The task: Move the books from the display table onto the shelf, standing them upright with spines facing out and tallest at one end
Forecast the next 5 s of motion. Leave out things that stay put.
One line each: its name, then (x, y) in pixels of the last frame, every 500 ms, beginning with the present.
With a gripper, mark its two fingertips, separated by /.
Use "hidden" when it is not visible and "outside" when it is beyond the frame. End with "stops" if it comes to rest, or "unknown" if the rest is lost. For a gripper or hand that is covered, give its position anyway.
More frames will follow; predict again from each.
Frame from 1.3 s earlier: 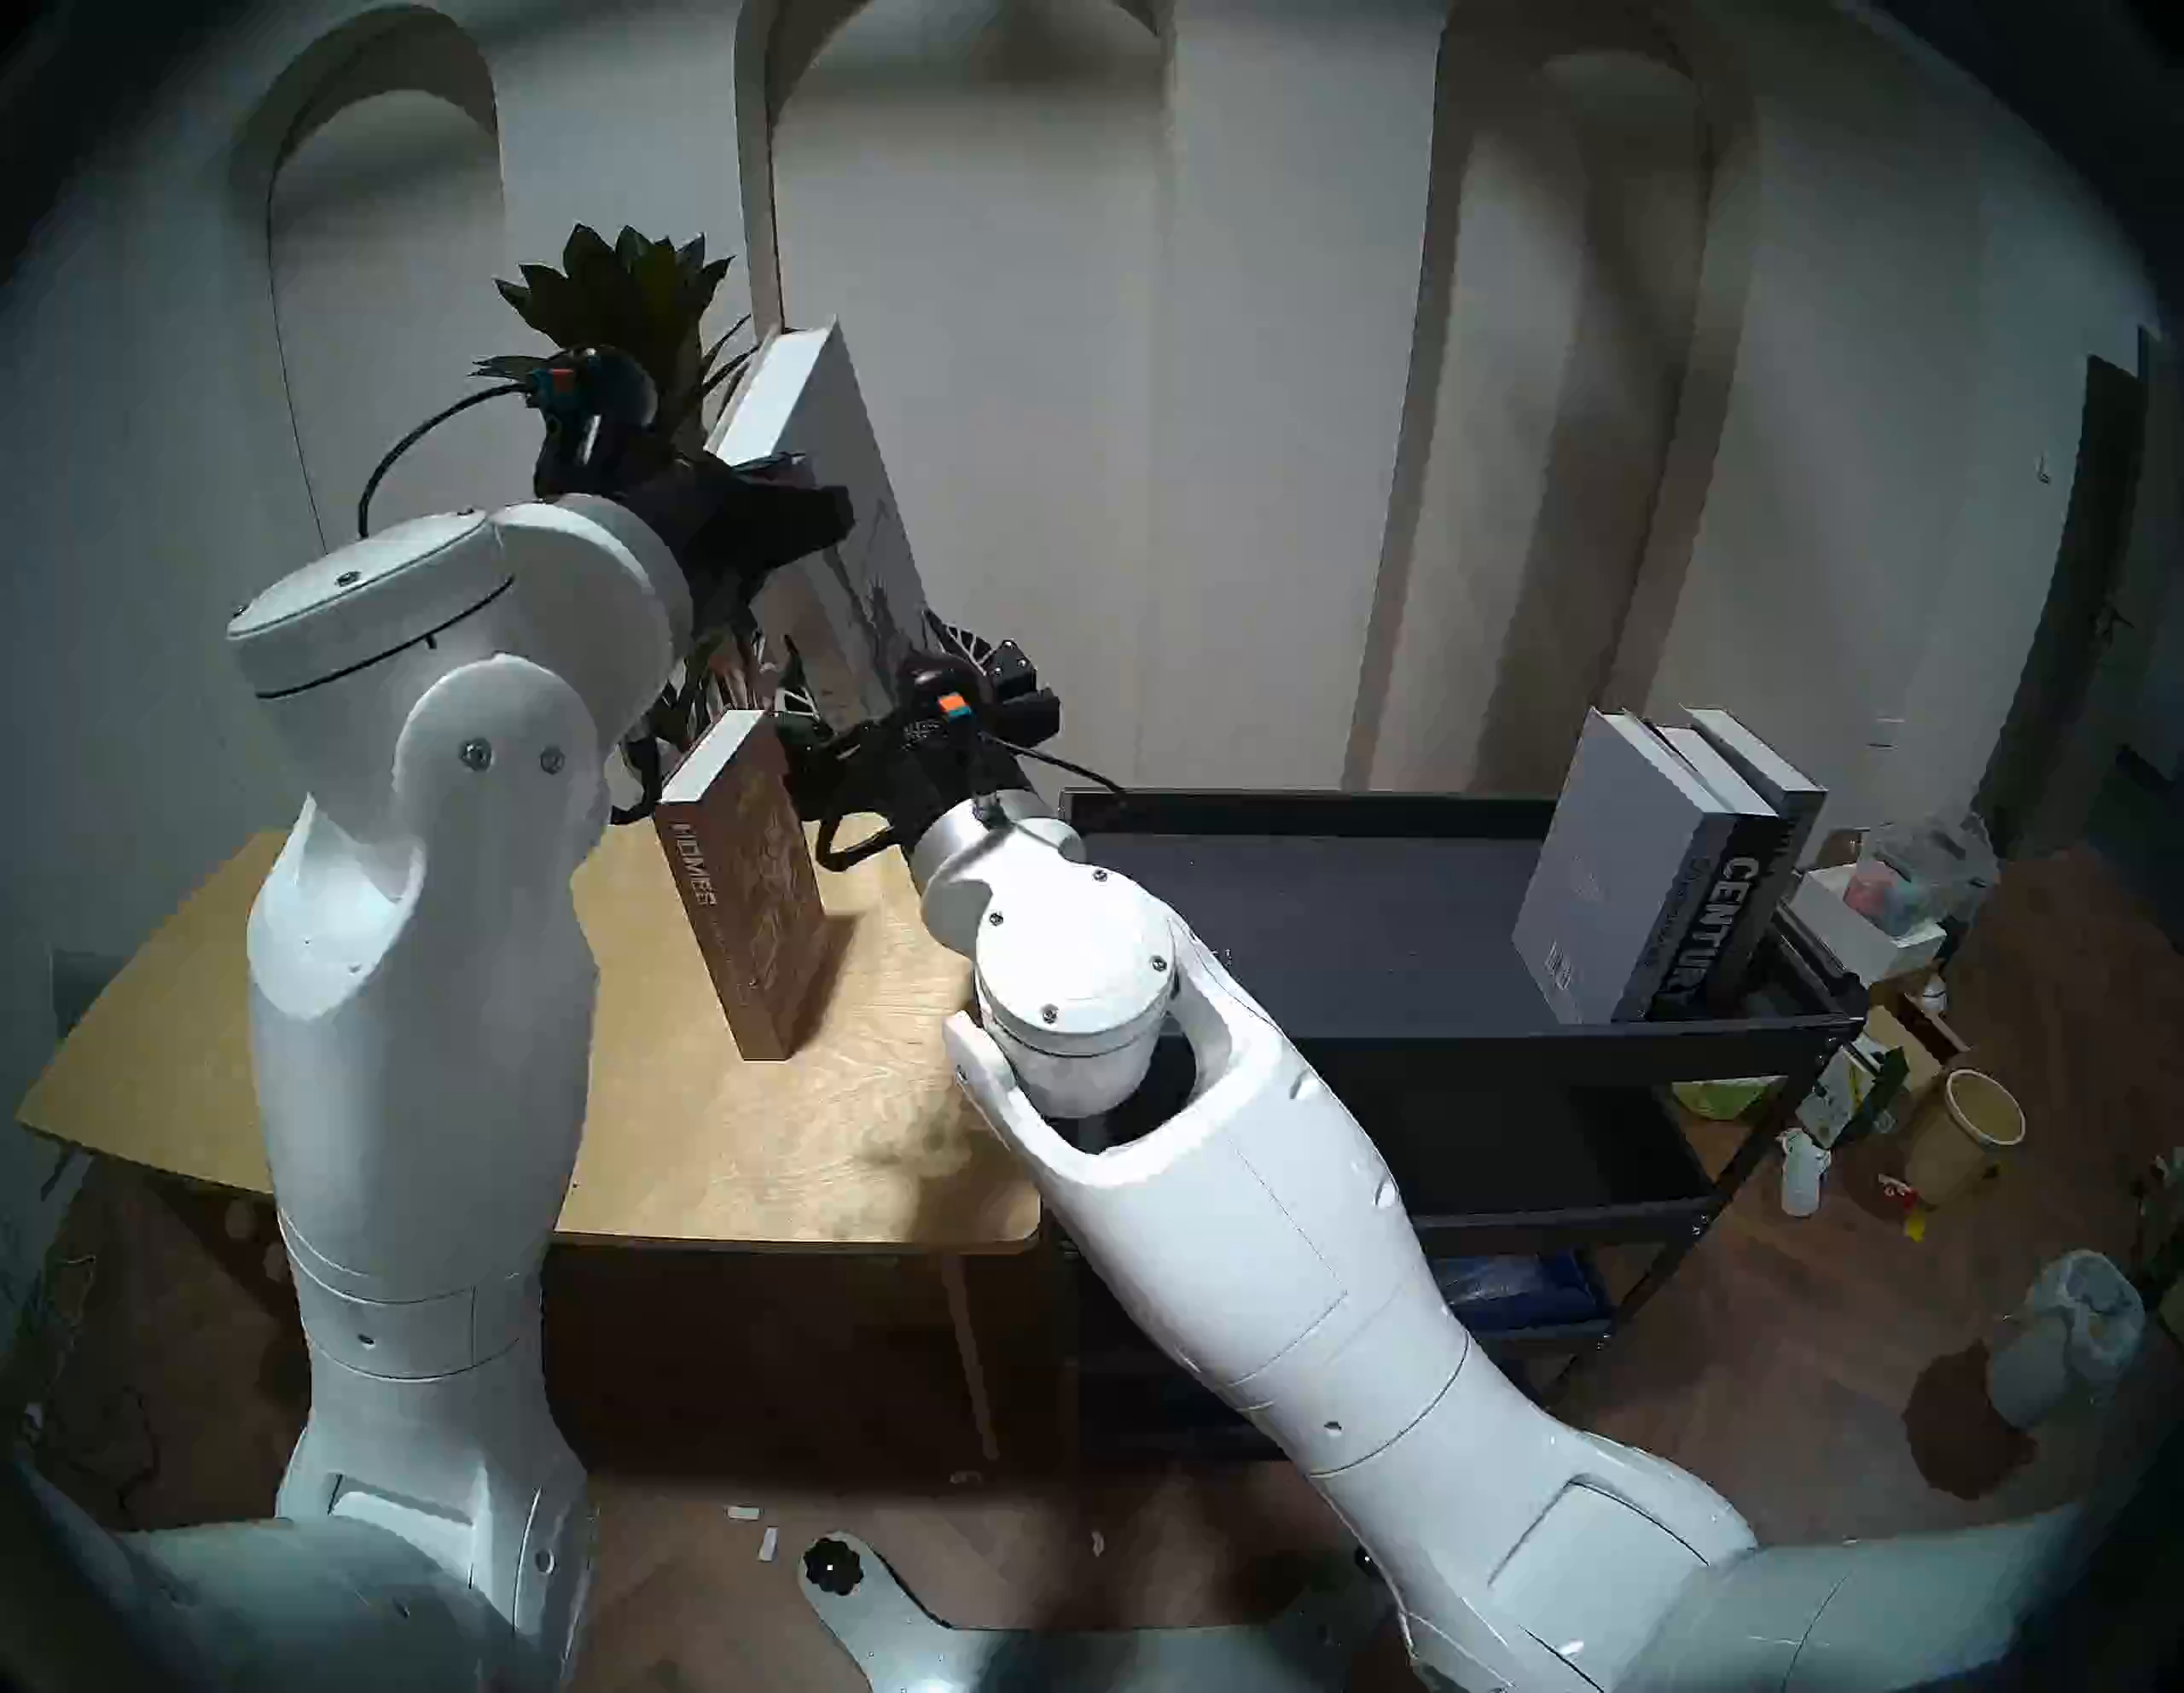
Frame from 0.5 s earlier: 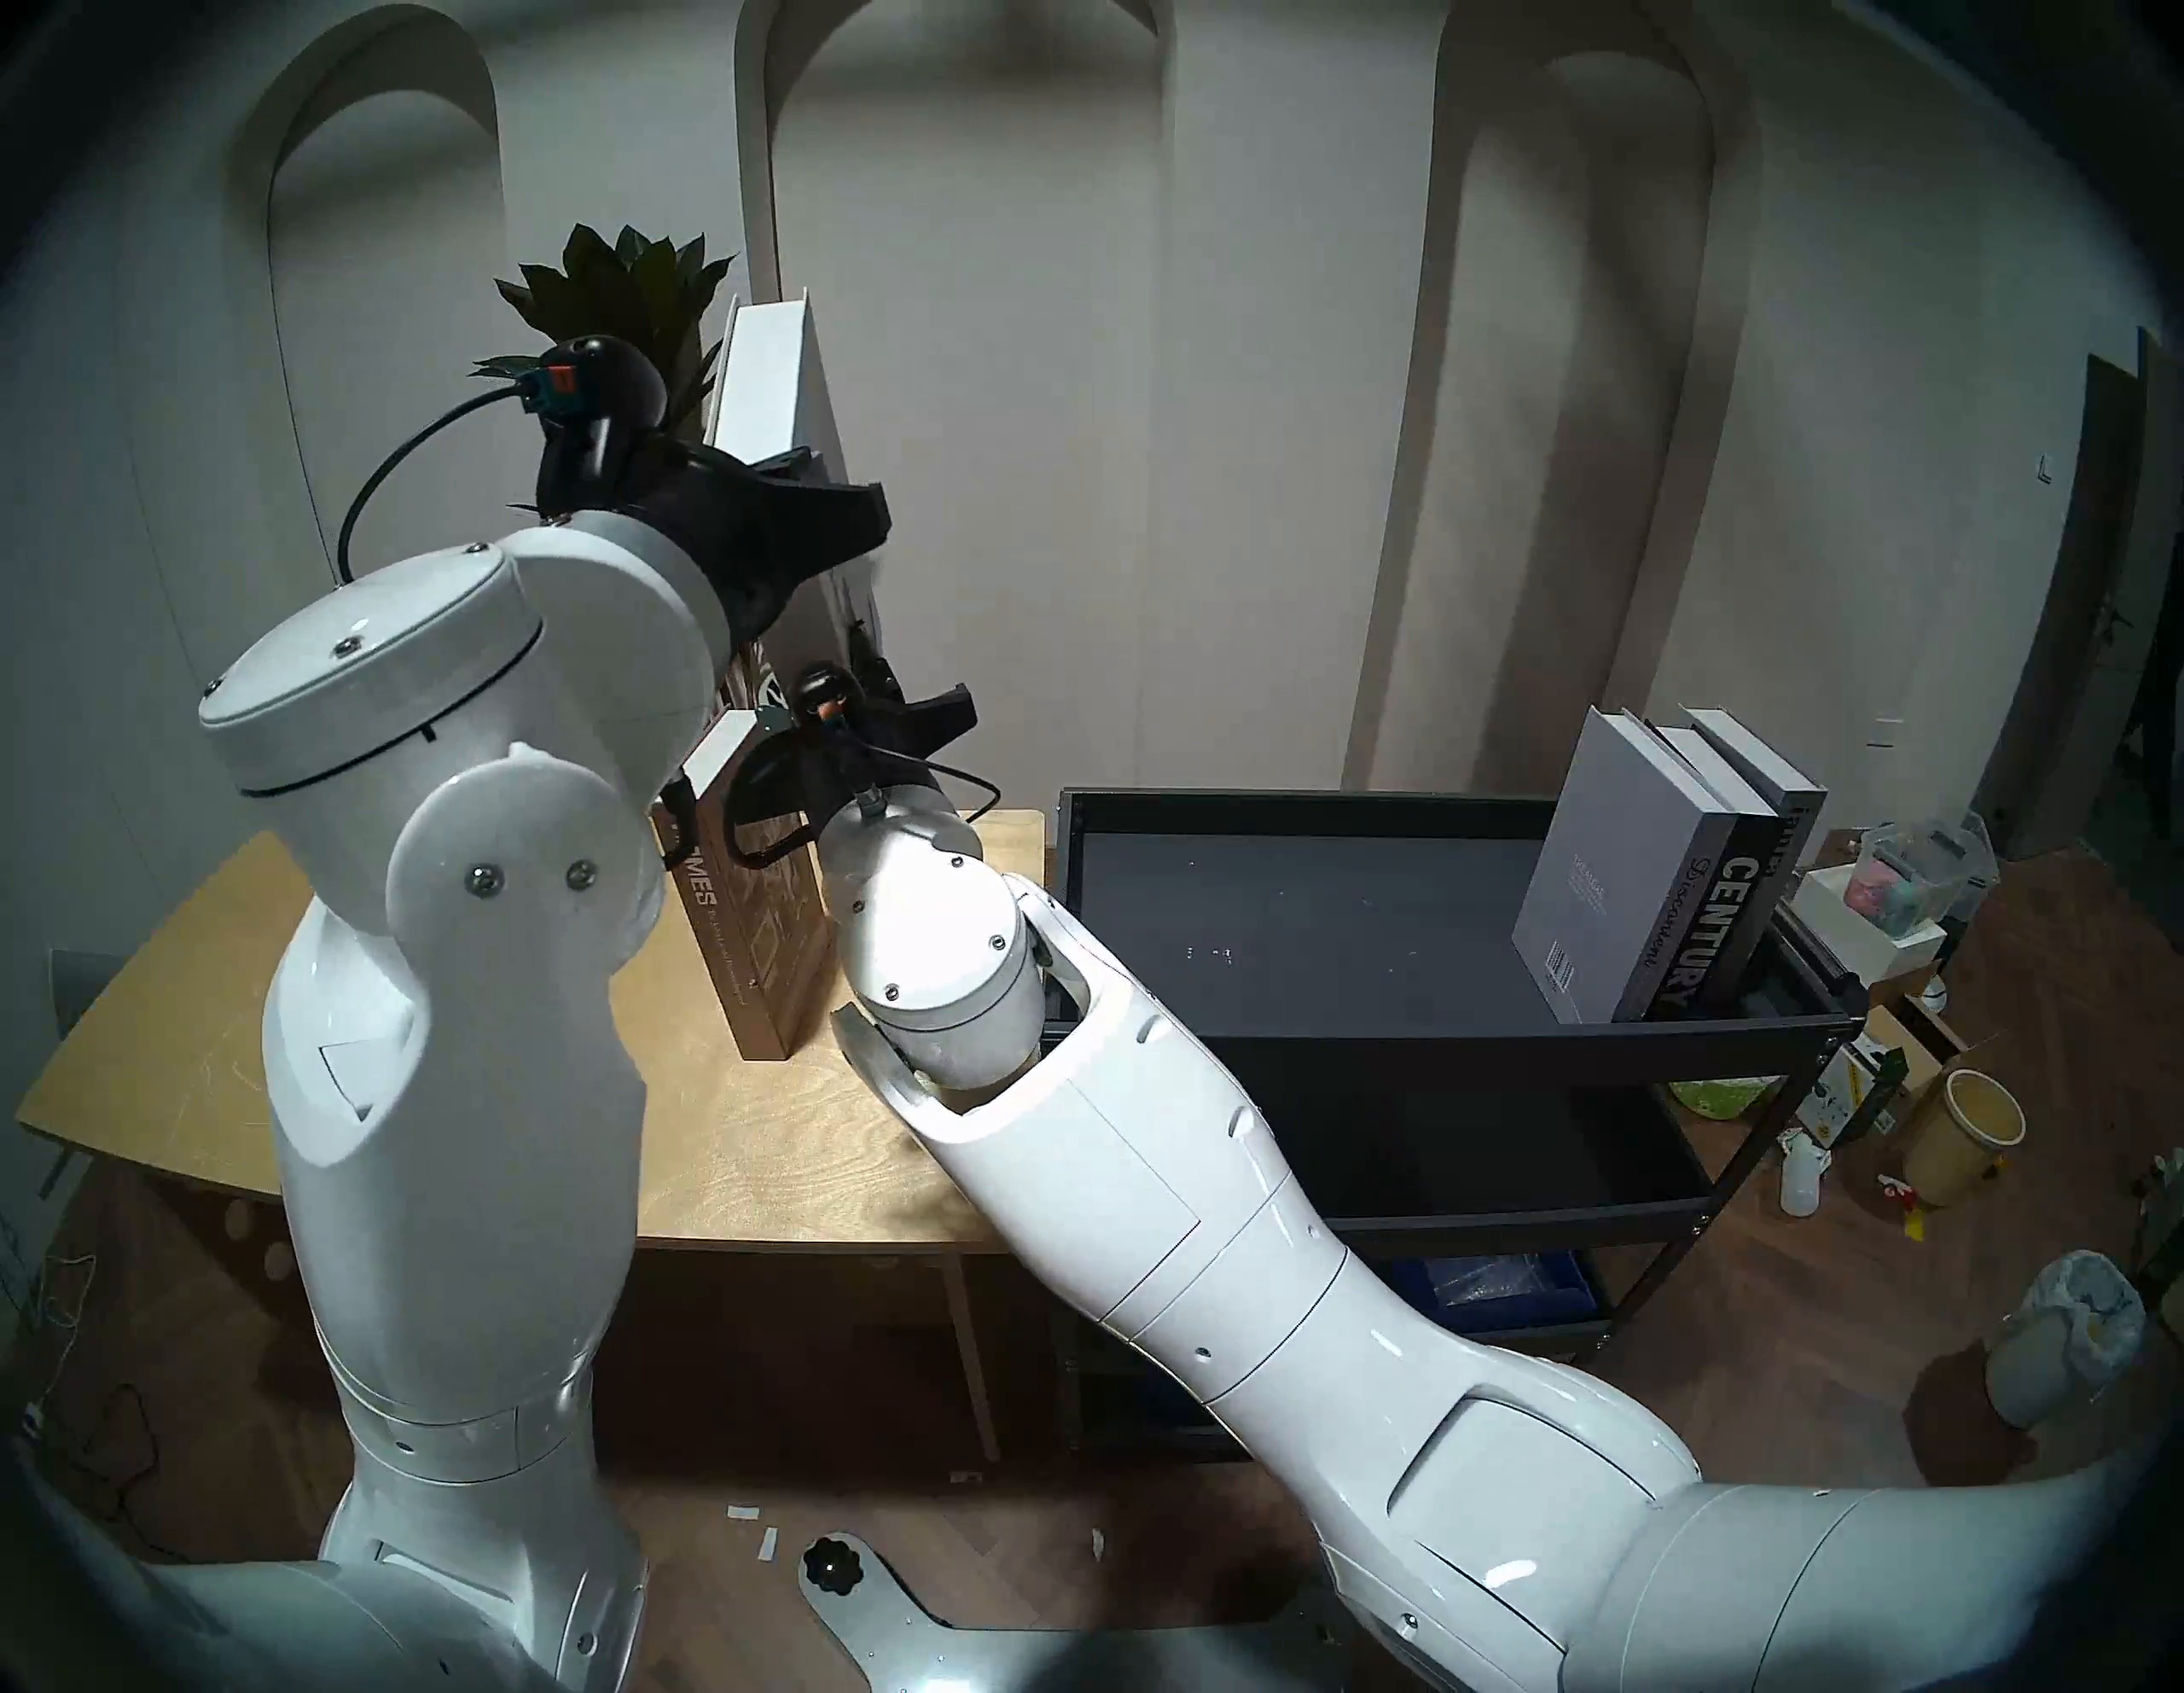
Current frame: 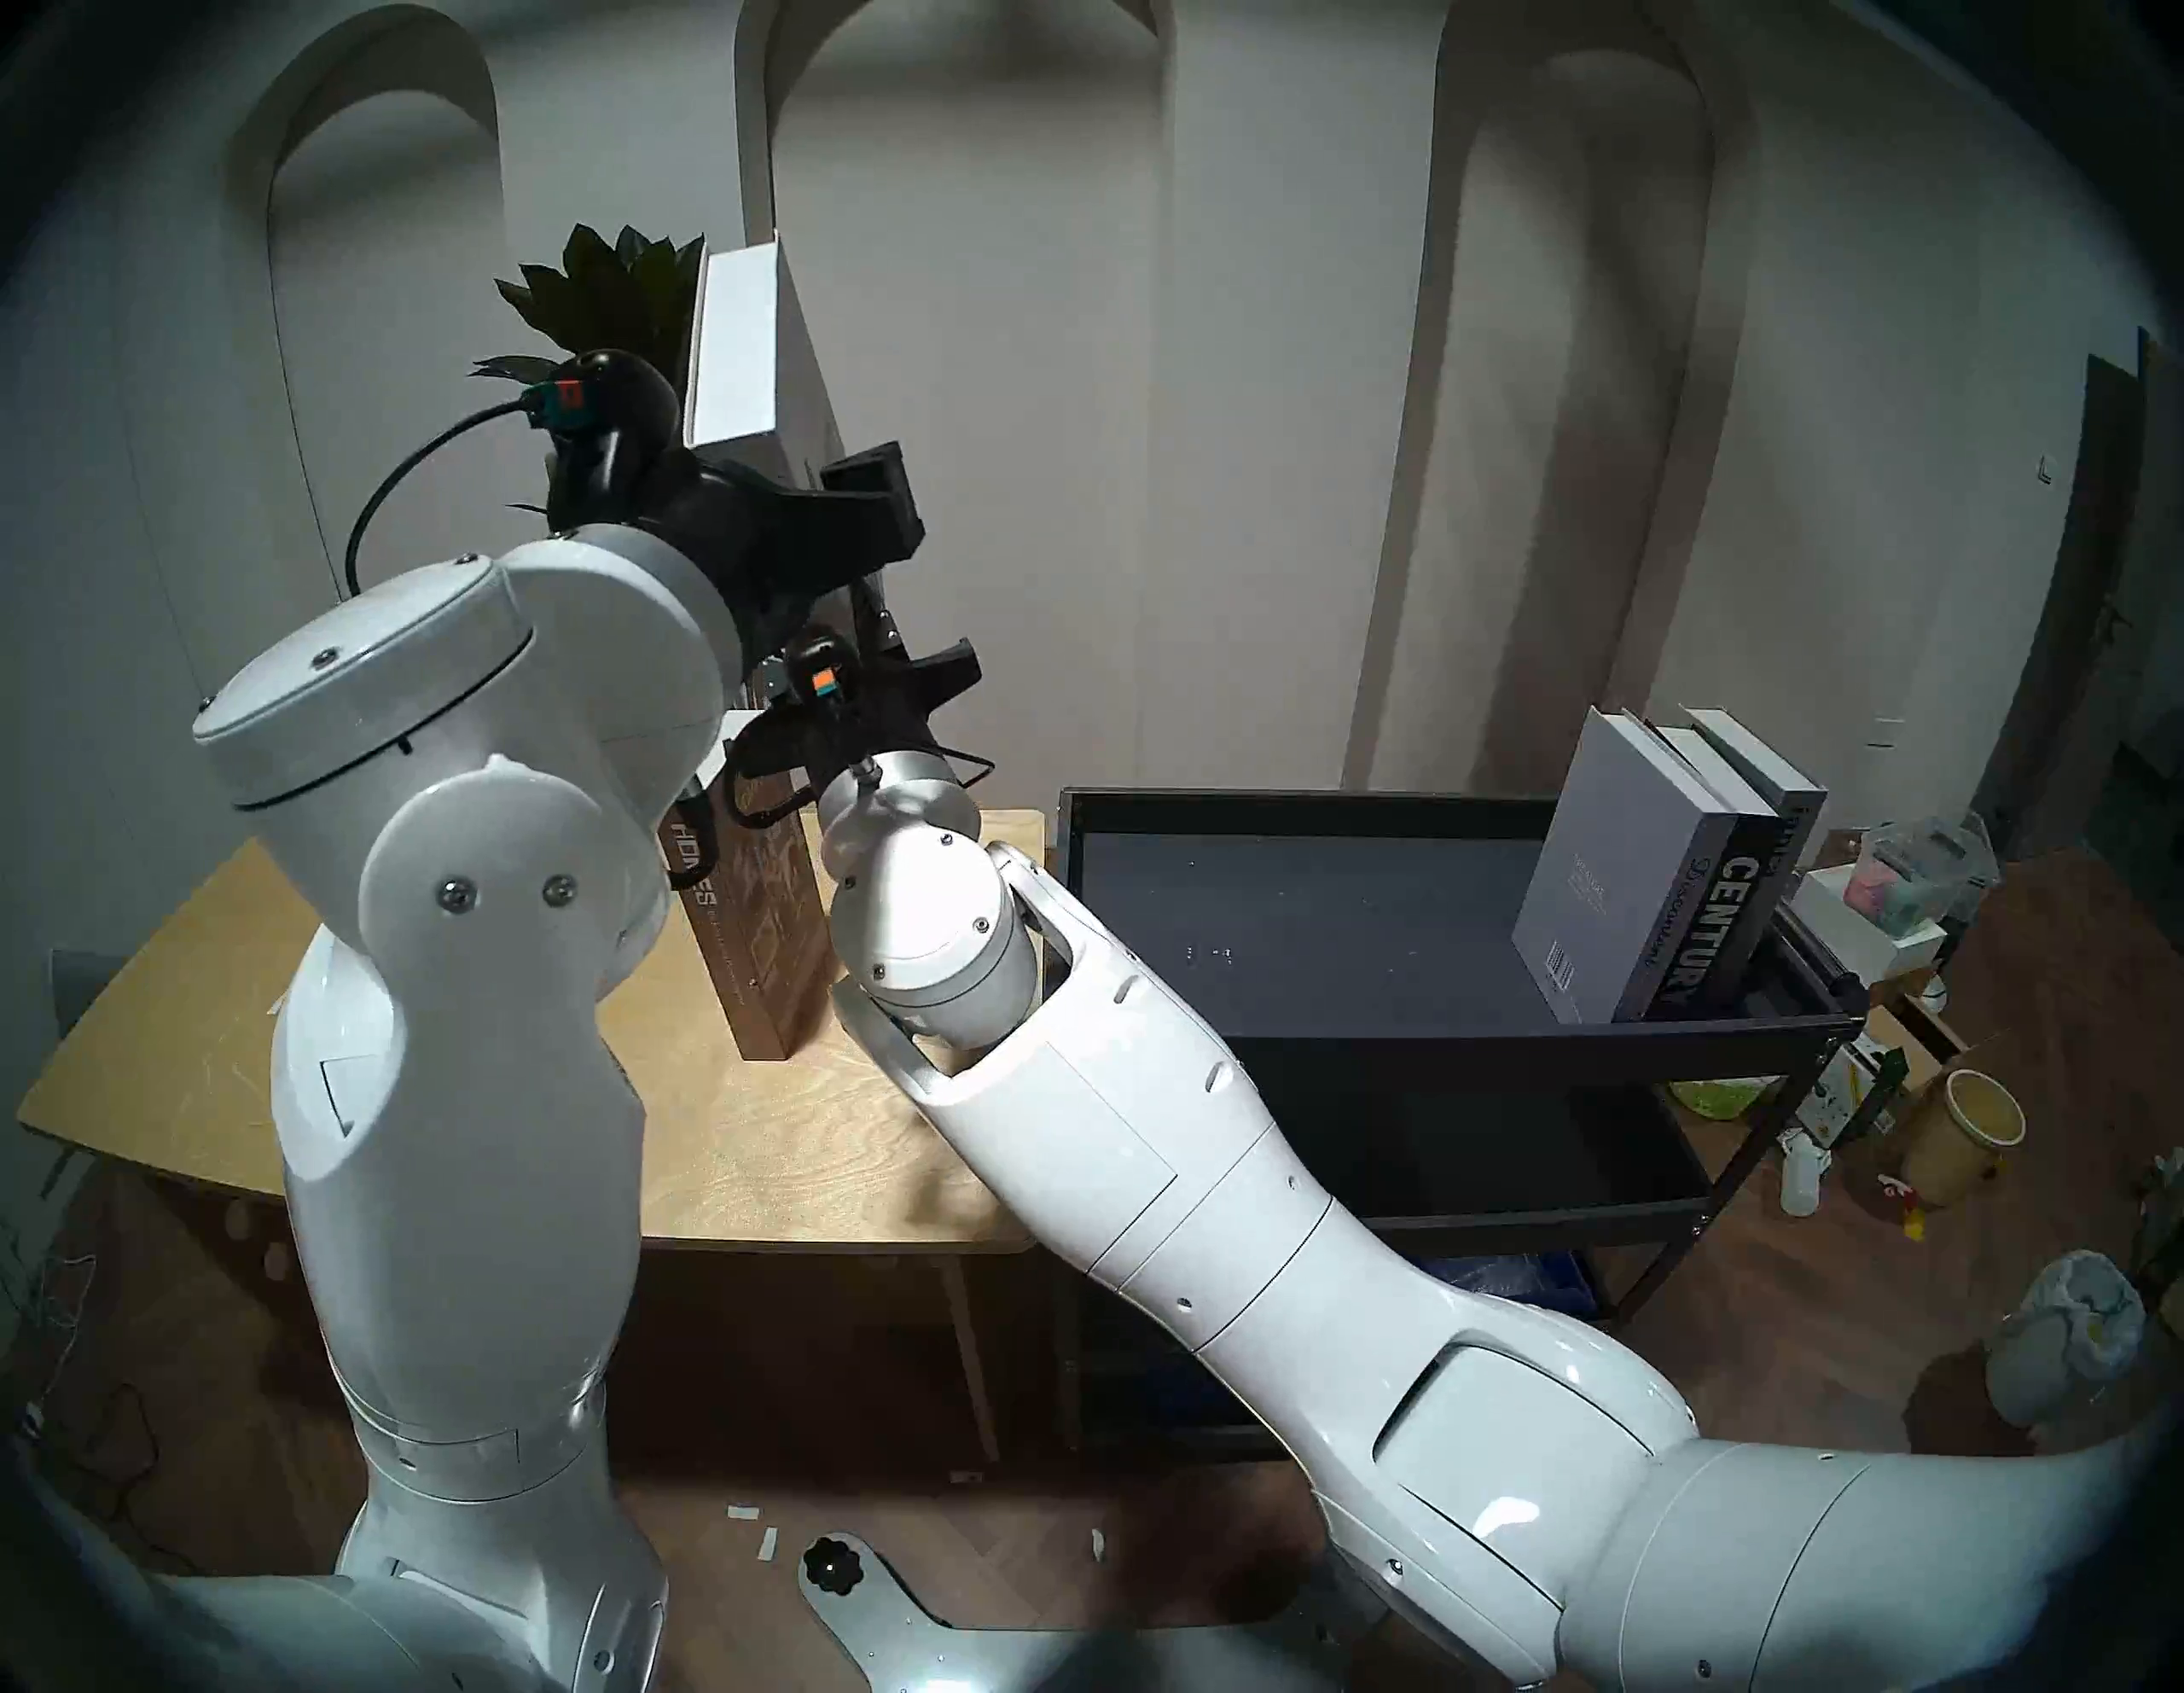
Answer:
white book: (781, 471) (934, 476) (1086, 481) (1242, 492) (1385, 537) (1417, 610) (1439, 745) (1454, 821) (1433, 786) (1437, 794) (1452, 802)
robot's left gripper: (719, 500)/(868, 466) (563, 375)/(712, 334) (396, 299)/(526, 243) (315, 549)/(432, 510) (267, 716)/(378, 684) (241, 757)/(352, 730) (235, 768)/(347, 748) (220, 757)/(333, 747) (220, 742)/(335, 741) (212, 733)/(327, 733) (196, 740)/(307, 740)
robot's right gripper: (819, 597)/(771, 617) (872, 591)/(827, 612) (1047, 623)/(1004, 639) (1239, 585)/(1194, 590) (1351, 635)/(1306, 636) (1377, 695)/(1333, 696) (1420, 803)/(1379, 808) (1453, 879)/(1417, 885) (1423, 847)/(1393, 855) (1449, 791)/(1416, 802) (1432, 865)/(1397, 873)

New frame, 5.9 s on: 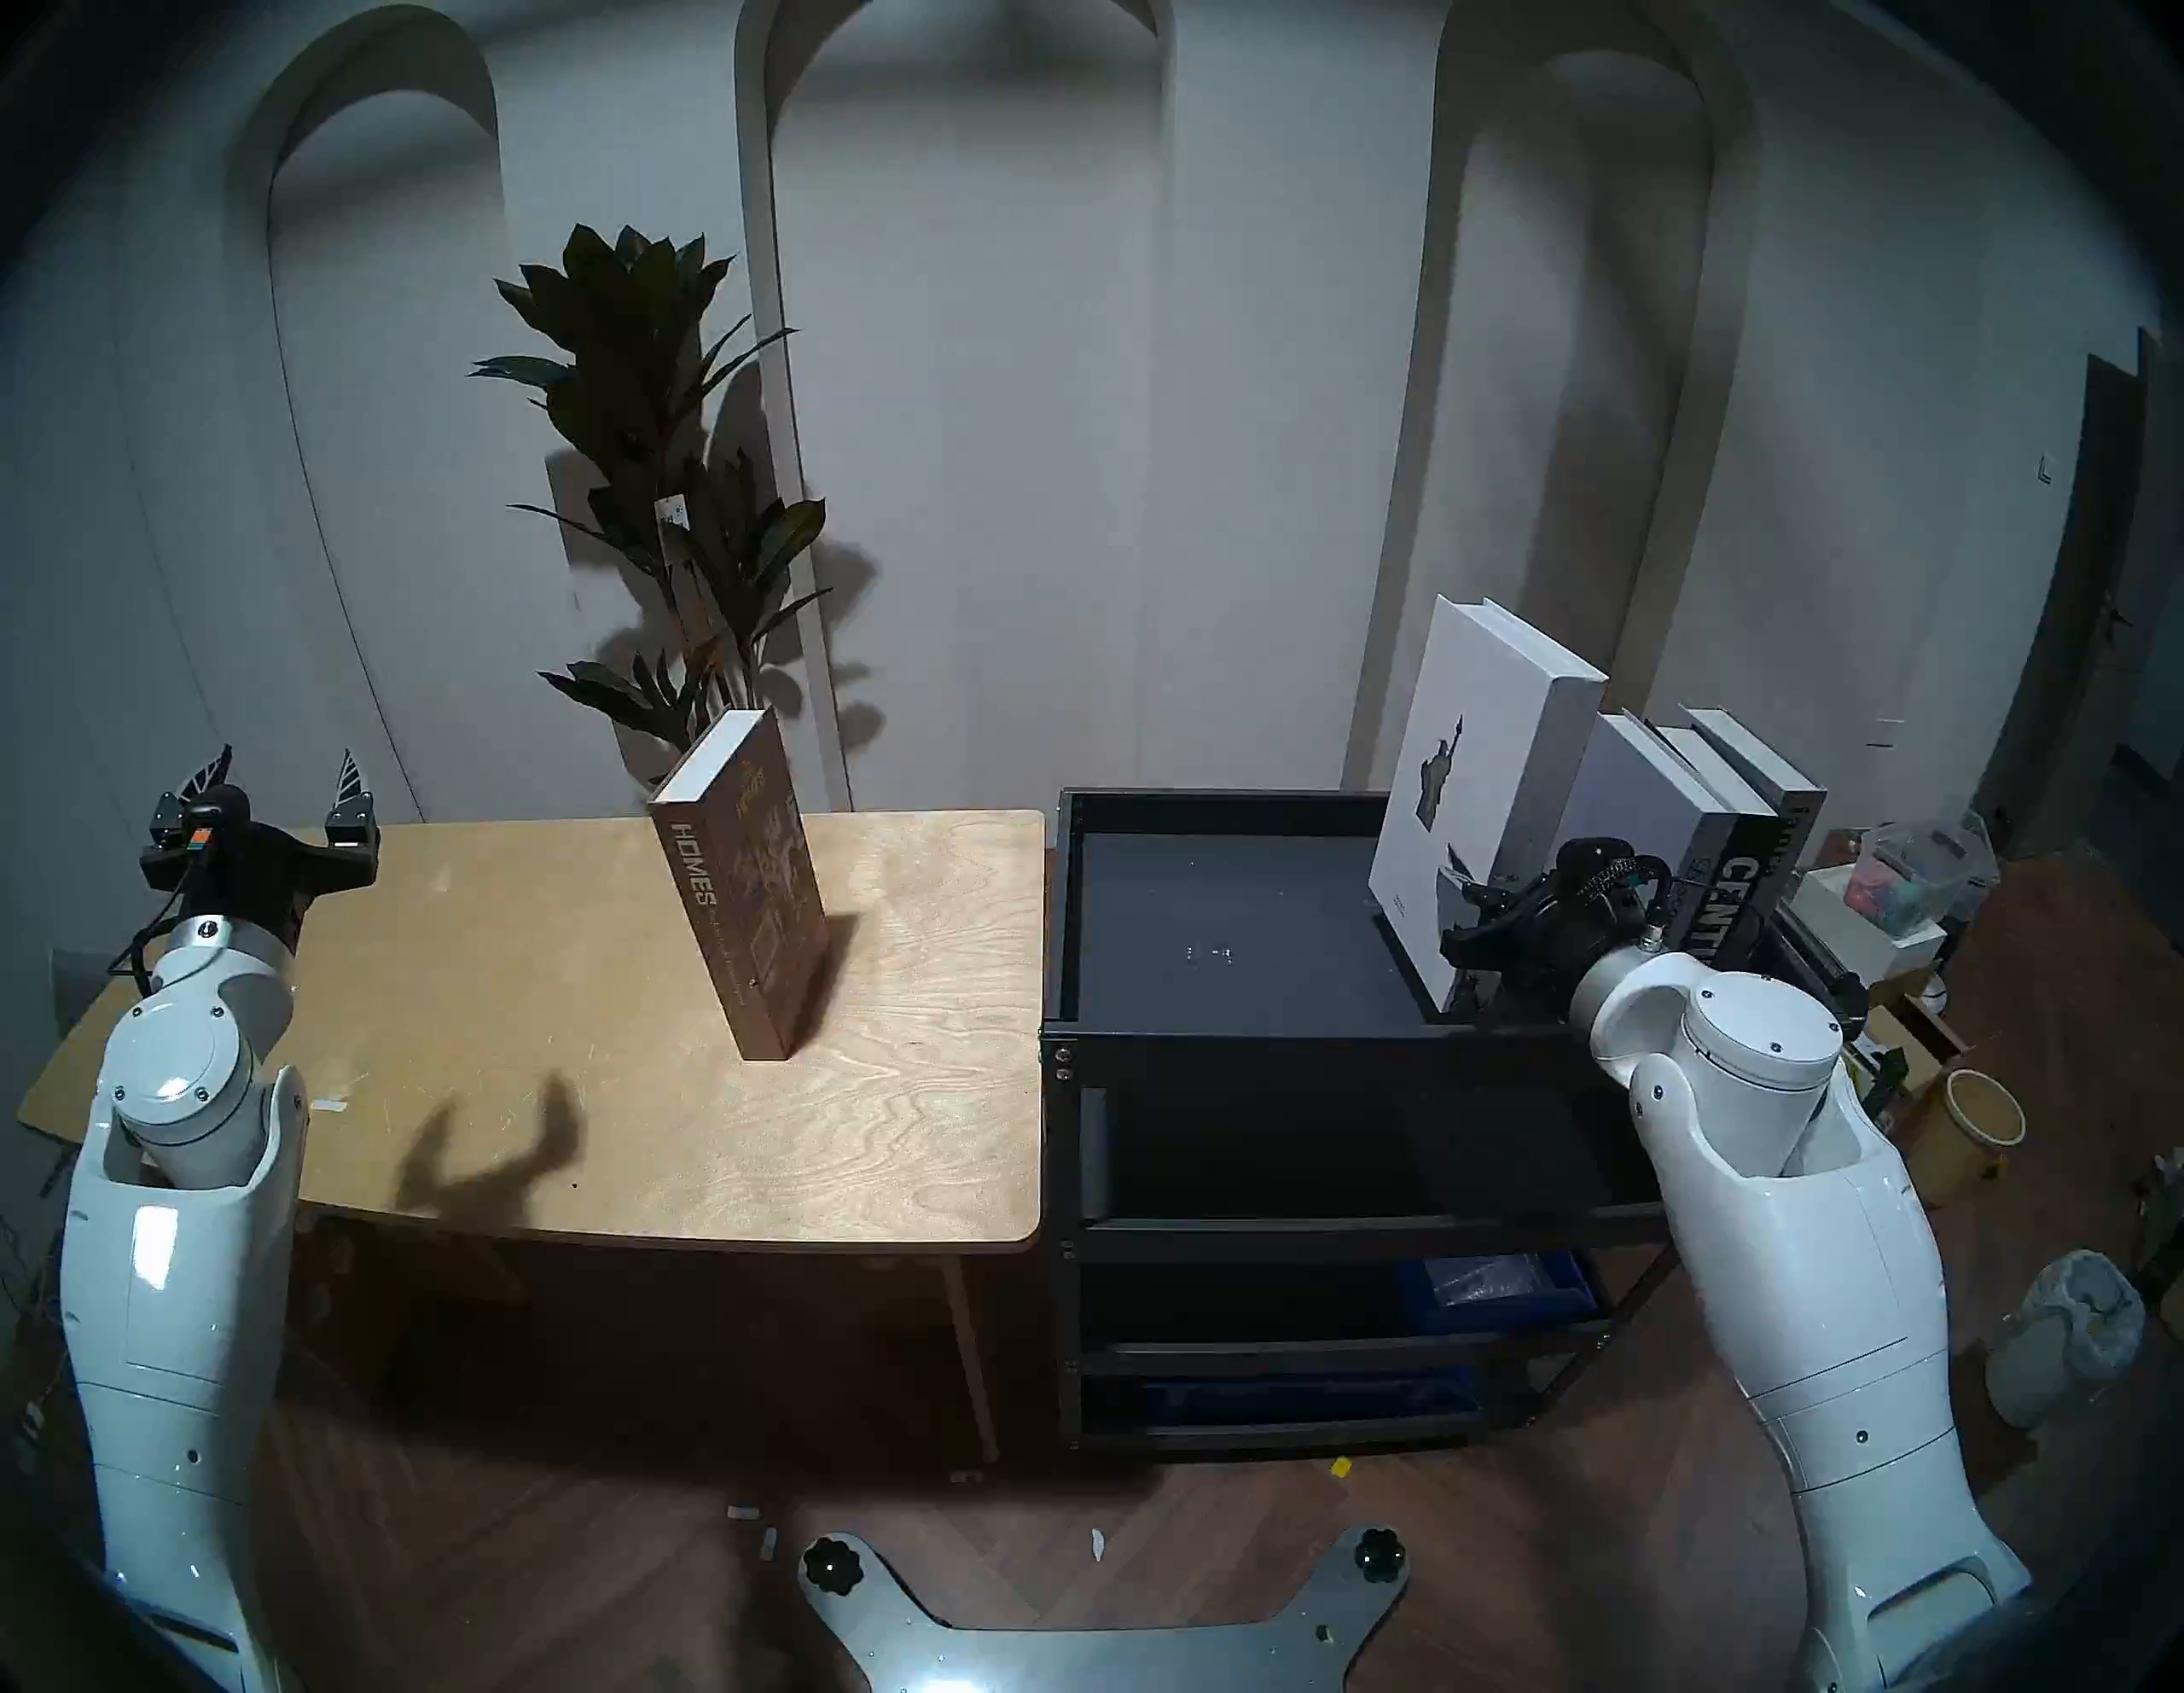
white book: (1481, 802) (1500, 826) (1519, 850) (1522, 860) (1518, 864) (1512, 864) (1501, 864) stops
robot's right gripper: (1460, 860)/(1424, 865) (1485, 889)/(1450, 894) (1492, 929)/(1457, 934) (1502, 942)/(1461, 947) (1527, 933)/(1453, 942) (1526, 916)/(1439, 928) (1499, 897)/(1411, 912) (1507, 857)/(1416, 870) (1581, 746)/(1484, 750) (1631, 645)/(1530, 639) (1509, 589)/(1402, 575)

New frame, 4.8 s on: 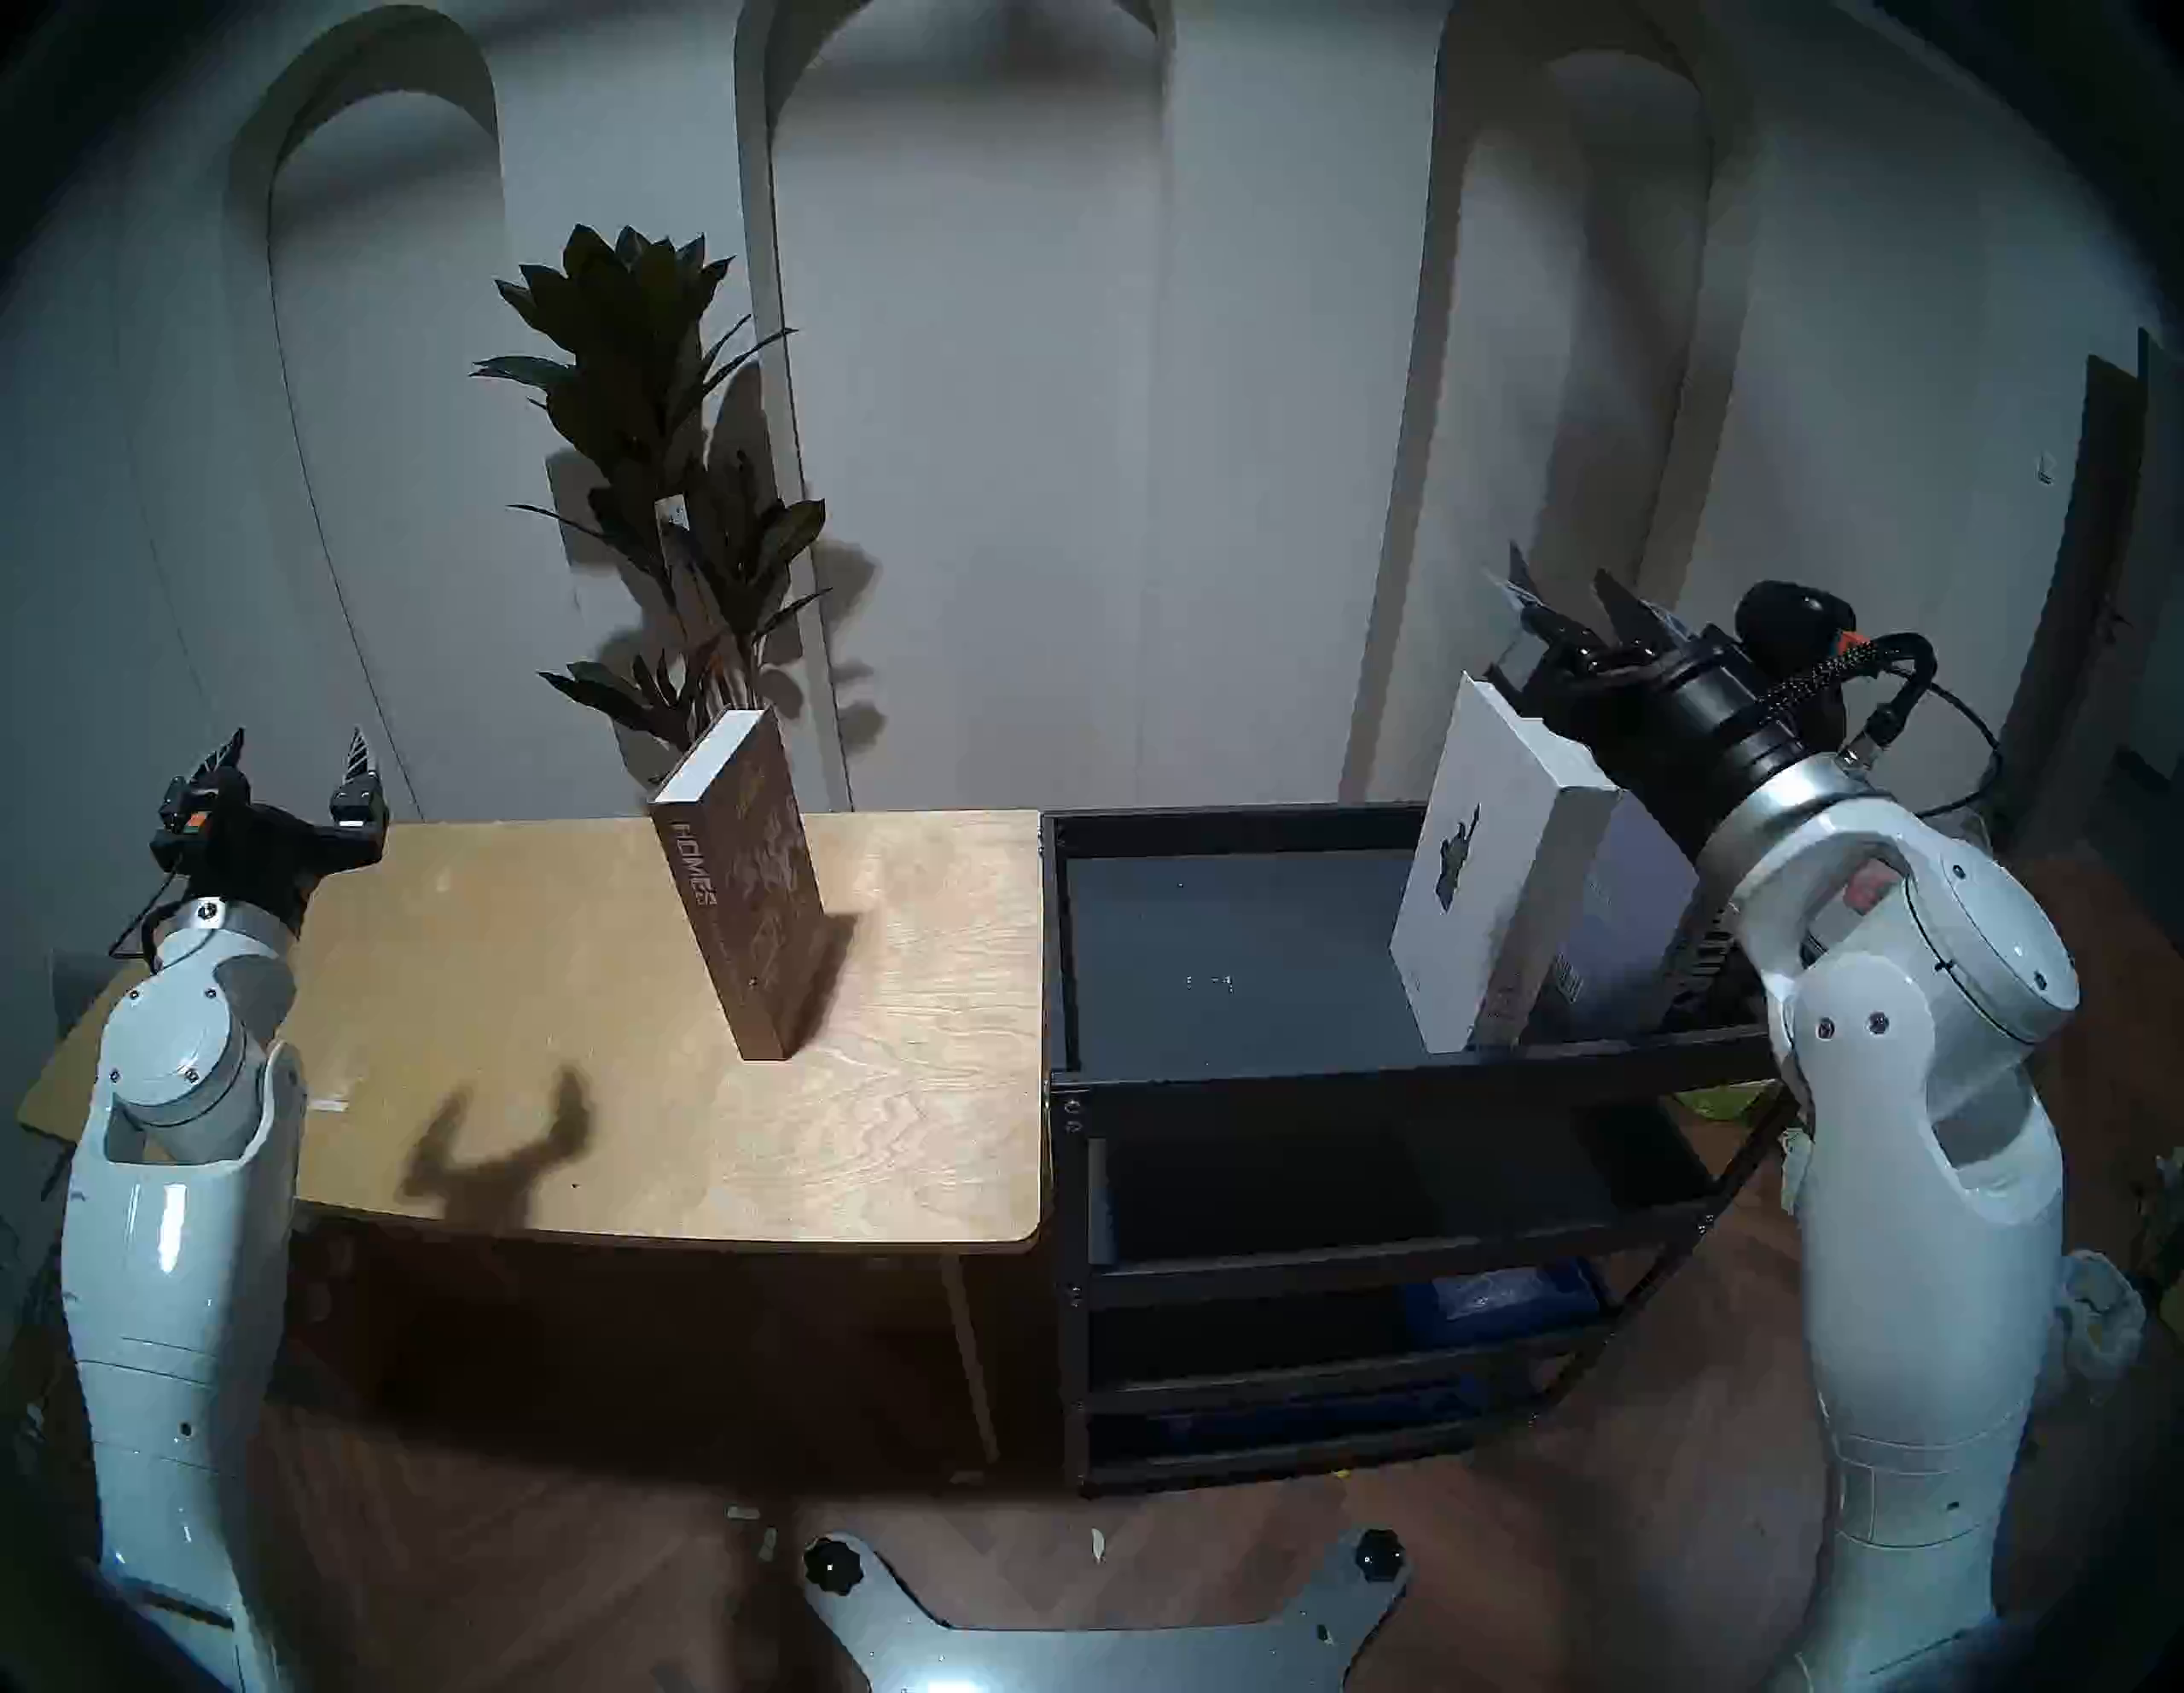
robot's left gripper: (227, 740)/(337, 737) (164, 782)/(259, 773) stops
robot's right gripper: (1577, 589)/(1473, 578) (1365, 684)/(1261, 672) (1123, 868)/(1019, 869) (944, 920)/(828, 940) (942, 845)/(825, 836) (998, 821)/(877, 786) (929, 884)/(796, 878) (851, 898)/(720, 907) (793, 864)/(667, 884) (753, 867)/(633, 889) (755, 851)/(639, 863)

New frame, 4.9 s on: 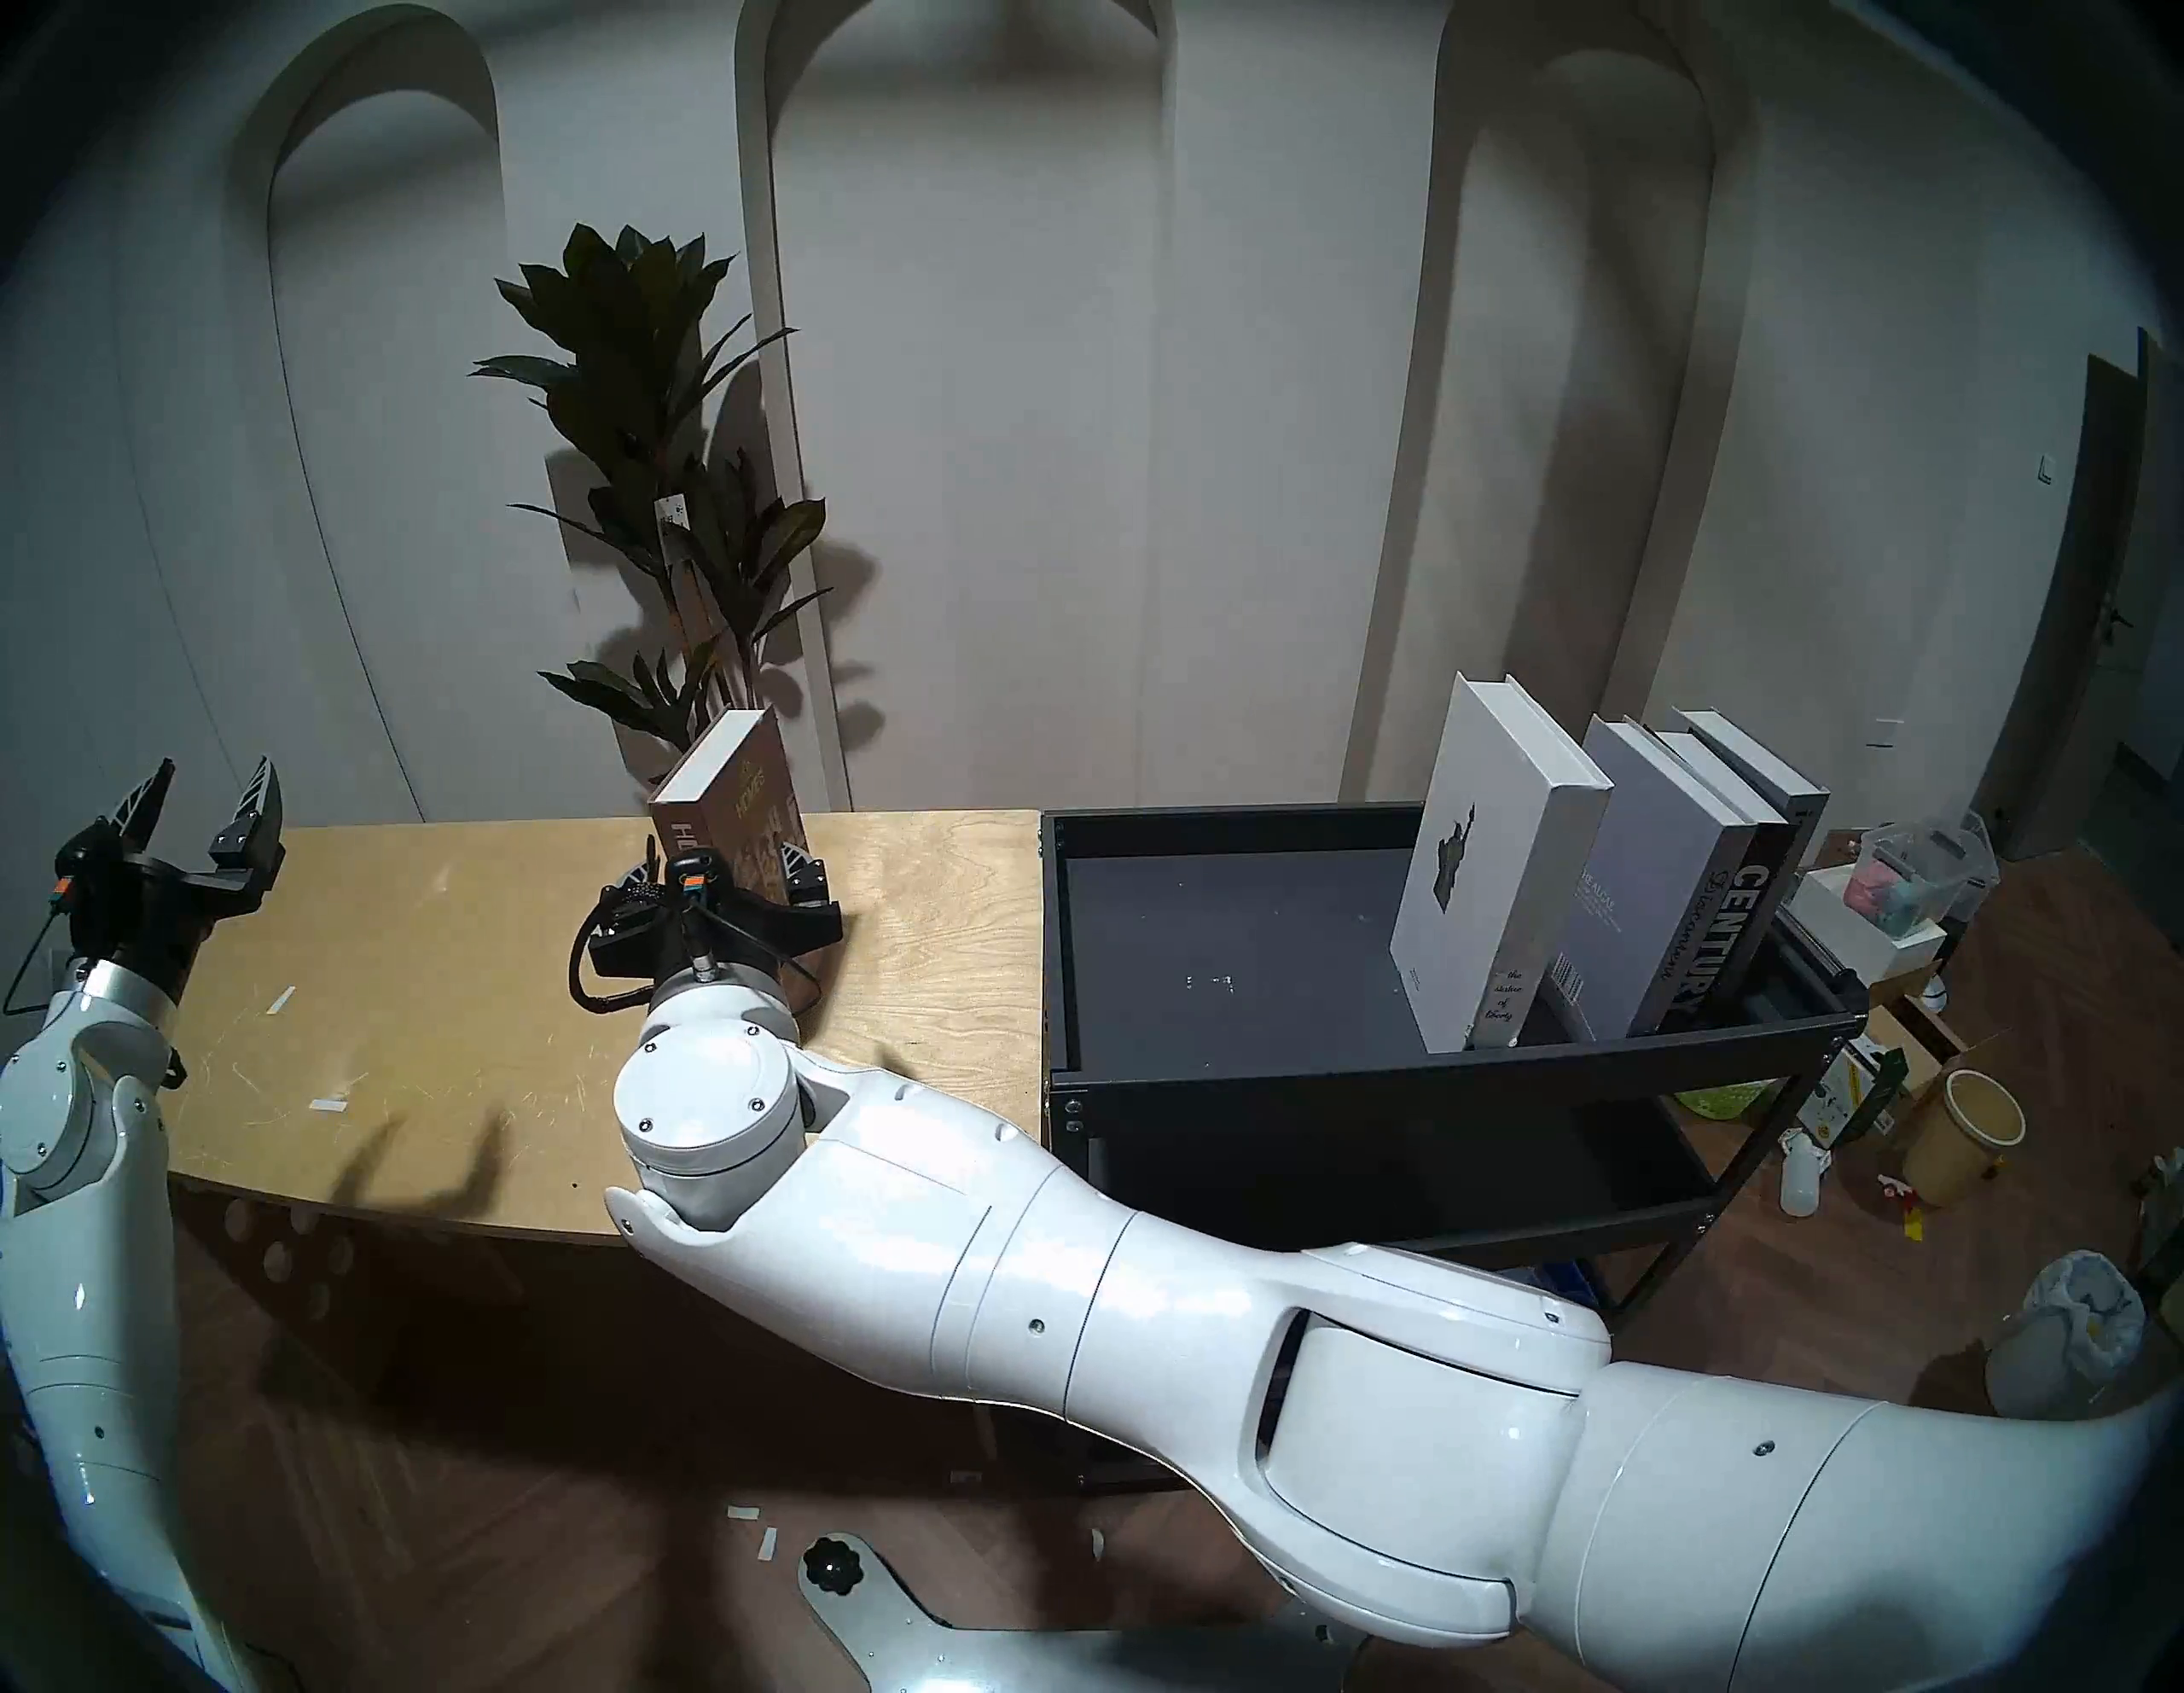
brown book: (741, 884) (741, 884) (741, 884) (741, 884) (741, 884) (741, 884) (743, 883) (752, 878) (763, 873) (778, 842) (760, 735)
robot's right gripper: (756, 854)/(640, 868) (736, 848)/(622, 862) (737, 833)/(625, 848) (711, 819)/(597, 838) (711, 812)/(600, 838) (739, 815)/(633, 842) (738, 828)/(634, 856) (780, 822)/(679, 847) (755, 826)/(720, 834) (788, 813)/(754, 819) (742, 709)/(703, 710)

